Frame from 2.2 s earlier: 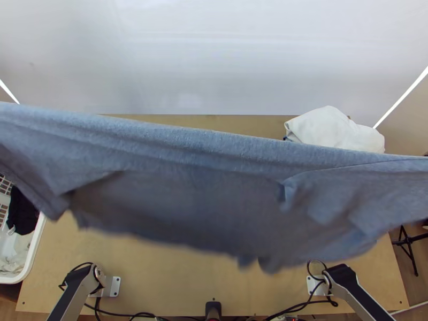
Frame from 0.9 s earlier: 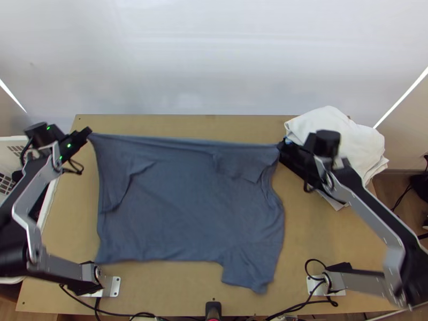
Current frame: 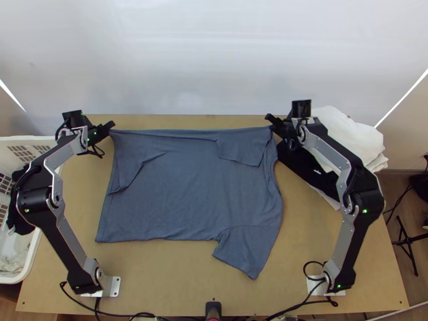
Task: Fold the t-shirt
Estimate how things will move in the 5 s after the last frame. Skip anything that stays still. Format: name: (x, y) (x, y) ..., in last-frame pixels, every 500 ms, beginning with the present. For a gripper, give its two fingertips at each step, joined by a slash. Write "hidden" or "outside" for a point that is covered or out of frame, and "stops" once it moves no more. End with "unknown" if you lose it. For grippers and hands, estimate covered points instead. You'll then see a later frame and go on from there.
blue t-shirt: (194, 190) (194, 191) (194, 193) (194, 197) stops
robot's left gripper: (109, 130)/(109, 130) (107, 130)/(107, 130) (109, 140)/(109, 140) (105, 149)/(105, 149) (109, 160)/(109, 160) (99, 165)/(115, 161) (96, 162)/(115, 157) (101, 160)/(119, 155) (102, 161)/(121, 156) (106, 161)/(125, 156) (90, 175)/(111, 173)
robot's right gripper: (271, 127)/(271, 127) (271, 129)/(271, 129) (275, 133)/(275, 134) (273, 154)/(273, 154) (272, 164)/(272, 164) (265, 175)/(283, 183) (275, 225)/(300, 234) (276, 233)/(294, 237) (269, 231)/(285, 235) (266, 234)/(278, 237) (268, 234)/(272, 234)

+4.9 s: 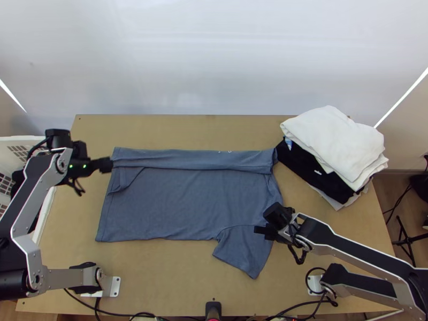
blue t-shirt: (194, 200) (194, 200) (194, 200) (194, 200) (194, 200) (194, 199) (195, 194) (195, 184) (195, 176) (194, 173) (194, 171)
robot's left gripper: (95, 169)/(115, 166) (80, 215)/(101, 216) (96, 235)/(111, 238) (97, 237)/(111, 240) (92, 238)/(107, 241) (105, 236)/(105, 236) (100, 212)/(100, 212) (97, 188)/(97, 188) (96, 163)/(96, 163) (101, 152)/(101, 152) (105, 146)/(105, 146)
robot's right gripper: (267, 234)/(273, 235) (270, 231)/(272, 231) (271, 229)/(272, 229) (272, 229)/(272, 229) (272, 229)/(272, 229) (272, 227)/(272, 227) (280, 211)/(280, 211) (283, 198)/(283, 198) (281, 183)/(281, 183) (274, 164)/(274, 164) (271, 152)/(271, 152)

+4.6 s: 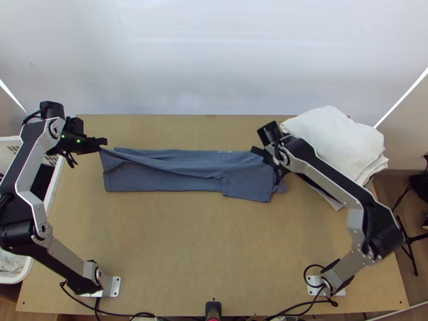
blue t-shirt: (194, 172) (194, 170) (194, 169) (193, 168) (194, 168) (195, 169) (195, 169) (195, 169) (191, 168) (183, 168) (175, 168)
robot's left gripper: (102, 150)/(102, 150) (105, 145)/(105, 145) (108, 147)/(108, 147) (108, 149)/(108, 149) (103, 153)/(111, 151) (85, 145)/(104, 140) (99, 162)/(112, 152) (99, 172)/(111, 164) (107, 173)/(118, 166) (126, 171)/(138, 165) (114, 162)/(114, 162)
robot's right gripper: (273, 160)/(273, 160) (271, 151)/(271, 151) (269, 147)/(269, 147) (269, 145)/(269, 145) (269, 146)/(270, 147) (265, 127)/(284, 138) (260, 121)/(282, 133) (256, 124)/(279, 135) (257, 124)/(280, 135) (260, 122)/(282, 134) (271, 119)/(294, 132)

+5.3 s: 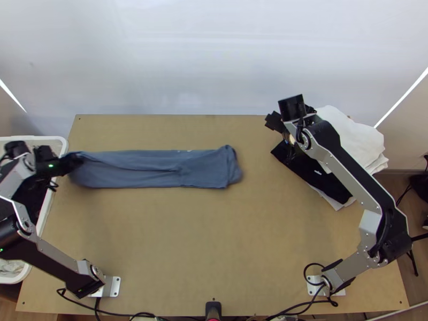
blue t-shirt: (156, 169) (171, 168) (184, 167) (192, 167) stops
robot's left gripper: (86, 162)/(86, 162) (121, 154)/(121, 154) (170, 156)/(170, 156) (200, 157)/(200, 157) (222, 138)/(241, 138) (183, 114)/(201, 107) (166, 114)/(183, 106) (160, 112)/(178, 104) (159, 110)/(176, 102) stops
robot's right gripper: (275, 121)/(298, 134) (280, 121)/(302, 134) (289, 116)/(311, 131) (293, 118)/(314, 134) (286, 127)/(308, 141) (243, 147)/(263, 160) (219, 166)/(237, 172) (229, 172)/(246, 172) (225, 167)/(241, 167) (220, 165)/(237, 164) (217, 171)/(233, 169)

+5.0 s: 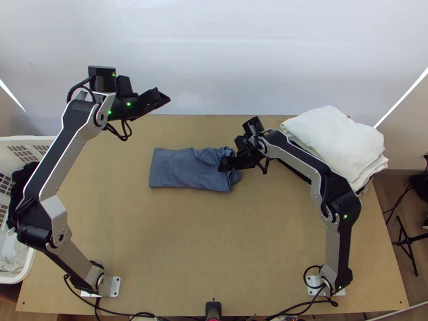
blue t-shirt: (195, 169) (195, 169) (193, 169) (220, 134) (259, 93) (303, 75) (326, 85) (332, 103) (337, 124) (341, 136) (344, 139)
robot's left gripper: (156, 109)/(174, 101) (153, 107)/(170, 98) (153, 106)/(171, 97) (153, 106)/(171, 97) (153, 104)/(170, 95) (152, 103)/(169, 94) (152, 102)/(169, 93) (150, 99)/(166, 90) (146, 97)/(162, 87) (144, 97)/(160, 87) (142, 101)/(158, 91)
robot's right gripper: (217, 171)/(233, 169) (216, 171)/(233, 169) (210, 168)/(221, 168) (222, 136)/(224, 136) (262, 74)/(263, 75) (323, 51)/(323, 53) (341, 66)/(341, 68) (346, 87)/(347, 89) (362, 118)/(363, 120) (370, 142)/(372, 146) (383, 139)/(398, 159)

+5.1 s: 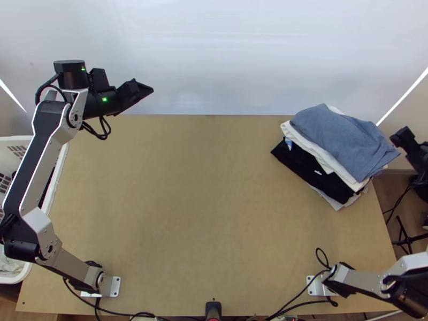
robot's left gripper: (142, 102)/(158, 92) (140, 100)/(156, 90) (138, 96)/(153, 85) (134, 92)/(149, 81) (138, 92)/(153, 81) (137, 91)/(153, 80) (133, 93)/(148, 81) (131, 96)/(147, 85) (128, 95)/(143, 83) (124, 93)/(139, 82) (120, 97)/(135, 85)
robot's right gripper: (387, 135)/(404, 155) (367, 116)/(379, 138) (363, 101)/(367, 127) (372, 120)/(379, 142) (394, 104)/(405, 126) (360, 108)/(388, 115) (338, 137)/(363, 142) (329, 149)/(353, 153) (342, 105)/(371, 109) (313, 105)/(338, 108) (304, 123)/(326, 127)

